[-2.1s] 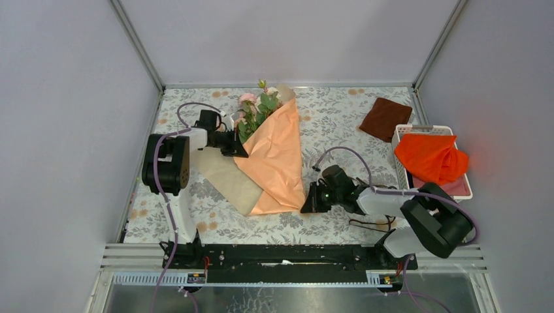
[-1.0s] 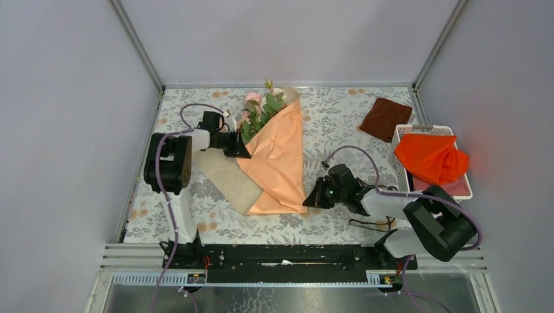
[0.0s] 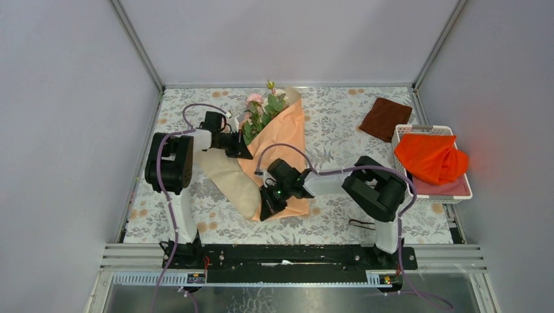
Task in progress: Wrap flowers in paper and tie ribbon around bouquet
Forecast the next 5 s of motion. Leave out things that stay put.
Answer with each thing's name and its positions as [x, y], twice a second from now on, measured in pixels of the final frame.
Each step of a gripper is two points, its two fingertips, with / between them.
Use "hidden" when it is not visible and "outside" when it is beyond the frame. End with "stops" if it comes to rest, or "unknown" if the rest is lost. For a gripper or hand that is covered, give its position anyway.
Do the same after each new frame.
peach wrapping paper: [262, 163] [262, 163] [262, 163] [262, 163] [262, 163] [265, 163] [271, 163] [280, 162] stops
robot's left gripper: [251, 157]/[251, 157] [251, 156]/[251, 156] [251, 156]/[251, 156] [224, 144]/[234, 143] [190, 153]/[207, 148] [217, 151]/[228, 149] [229, 160]/[229, 160] [270, 144]/[270, 144] [277, 152]/[277, 152] [276, 152]/[276, 152] [285, 141]/[285, 141]
robot's right gripper: [262, 219]/[262, 219] [243, 220]/[243, 220] [260, 179]/[260, 179] [265, 180]/[265, 180] [264, 180]/[264, 180] [265, 180]/[265, 180] [265, 180]/[265, 180] [264, 180]/[264, 180] [273, 183]/[273, 183] [305, 177]/[319, 178] [292, 183]/[292, 183]

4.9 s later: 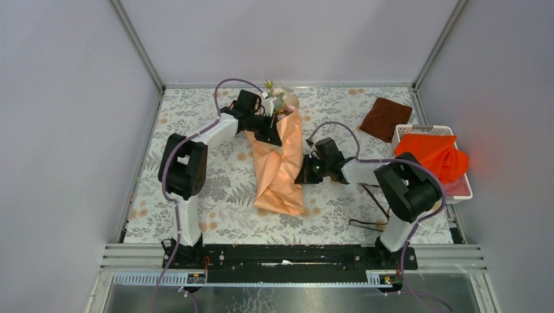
bunch of pink flowers: [274, 115] [281, 114] [289, 113] [291, 113] [291, 113] [290, 113] [290, 114] [288, 115] [287, 115] stops
robot's left gripper: [281, 144]/[281, 144] [293, 153]/[293, 153] [293, 155]/[293, 155] [293, 155]/[293, 155] [287, 147]/[297, 152] [275, 167]/[277, 172] [276, 200]/[275, 210] [280, 201]/[277, 215] [270, 200]/[270, 209] [274, 204]/[273, 213] [278, 204]/[277, 214]
robot's right gripper: [295, 182]/[295, 182] [283, 187]/[283, 187] [302, 170]/[312, 171] [292, 166]/[300, 166] [294, 165]/[294, 165] [293, 166]/[293, 166] [293, 165]/[293, 165] [293, 164]/[293, 164] [293, 164]/[293, 164] [298, 156]/[307, 157] [291, 136]/[309, 134]

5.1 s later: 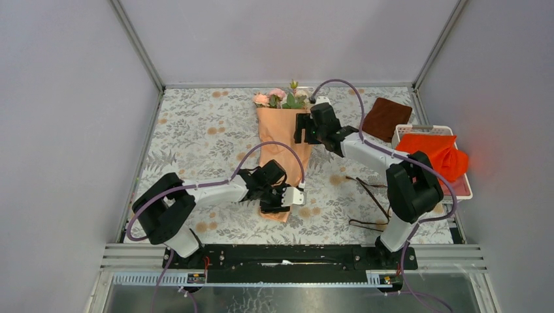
robot's left gripper: [278, 204]/[277, 214] [281, 205]/[279, 216] [282, 228]/[276, 239] [268, 143]/[272, 149] [252, 120]/[266, 121] [258, 129]/[271, 126] [266, 129]/[272, 127] stops
robot's right gripper: [295, 136]/[313, 136] [302, 147]/[302, 147] [303, 146]/[303, 146] [303, 146]/[303, 146] [303, 146]/[303, 146] [303, 147]/[303, 147] [301, 149]/[307, 149] [300, 158]/[309, 155] [281, 197]/[287, 187] [286, 216]/[285, 200] [277, 206]/[277, 206]

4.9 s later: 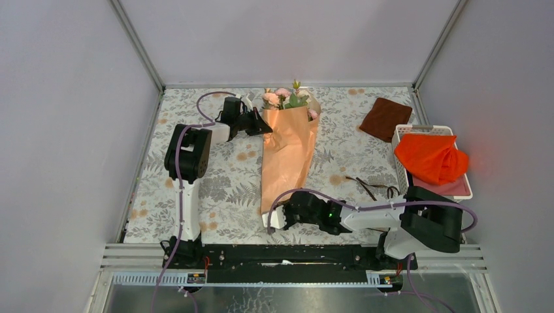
peach wrapping paper: [287, 155] [290, 156] [289, 162] [289, 167] [290, 167] [290, 168] [292, 170] [292, 170] [291, 170] [285, 171] [268, 172]
bunch of pink flowers: [291, 112] [293, 112] [291, 116] [288, 120] [289, 120] [289, 120] [290, 120] [290, 120] [289, 120] [285, 121] [282, 124]
robot's left gripper: [270, 129]/[270, 129] [269, 128]/[269, 128] [262, 130]/[265, 129] [250, 120]/[254, 121] [272, 150]/[275, 151] [293, 148]/[297, 152] [295, 149]/[299, 152] [295, 149]/[300, 153] [295, 149]/[300, 153] [292, 152]/[302, 173] [277, 153]/[285, 173]
robot's right gripper: [278, 207]/[277, 204] [281, 212]/[281, 212] [281, 222]/[281, 222] [282, 227]/[282, 227] [282, 227]/[282, 227] [282, 228]/[282, 228] [271, 231]/[271, 202] [309, 166]/[329, 167] [309, 167]/[310, 168] [306, 166]/[306, 166] [305, 169]/[305, 169]

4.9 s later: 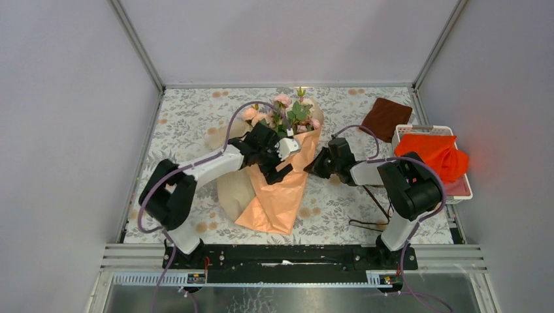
peach wrapping paper: [268, 172] [263, 170] [264, 170] [267, 170] [284, 167] [290, 167] [291, 167] [291, 167] [292, 167] [292, 167] [300, 167]
bunch of pink flowers: [282, 124] [282, 124] [282, 124] [283, 124] [291, 119] [295, 118] [296, 117] [296, 117] [296, 117] [296, 117] [313, 116]
robot's left gripper: [273, 160]/[282, 180] [189, 155]/[207, 152] [217, 170]/[226, 160] [226, 166]/[226, 166] [280, 153]/[280, 153] [295, 172]/[295, 172] [295, 175]/[295, 175] [294, 176]/[294, 176] [294, 176]/[294, 176] [293, 176]/[293, 176] [296, 169]/[300, 186]
robot's right gripper: [305, 169]/[305, 169] [305, 168]/[305, 168] [306, 168]/[306, 168] [307, 168]/[307, 168] [306, 164]/[306, 164] [304, 165]/[305, 166] [324, 135]/[334, 139] [283, 131]/[301, 127] [277, 140]/[296, 131] [293, 141]/[298, 138] [310, 139]/[310, 139]

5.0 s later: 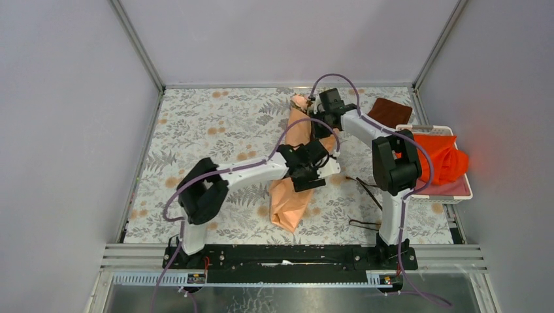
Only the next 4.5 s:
peach wrapping paper: [300, 167] [303, 166] [304, 165] [312, 162] [312, 162] [311, 162] [307, 162] [304, 161] [303, 160] [299, 160]
bunch of pink flowers: [314, 116] [316, 116] [317, 115] [327, 117] [326, 117] [326, 117] [323, 115] [319, 113] [315, 111] [310, 109]
robot's left gripper: [297, 168]/[301, 186] [287, 164]/[292, 179] [290, 201]/[290, 213] [291, 201]/[291, 213] [291, 202]/[292, 214] [291, 202]/[292, 214] [294, 199]/[295, 214] [285, 155]/[293, 177] [271, 161]/[280, 181] [304, 157]/[314, 179]
robot's right gripper: [311, 139]/[311, 139] [311, 138]/[311, 138] [312, 138]/[318, 138] [347, 138]/[360, 139] [338, 146]/[359, 152] [323, 153]/[336, 160] [320, 155]/[320, 155] [320, 149]/[320, 149] [318, 147]/[318, 147] [313, 147]/[313, 147]

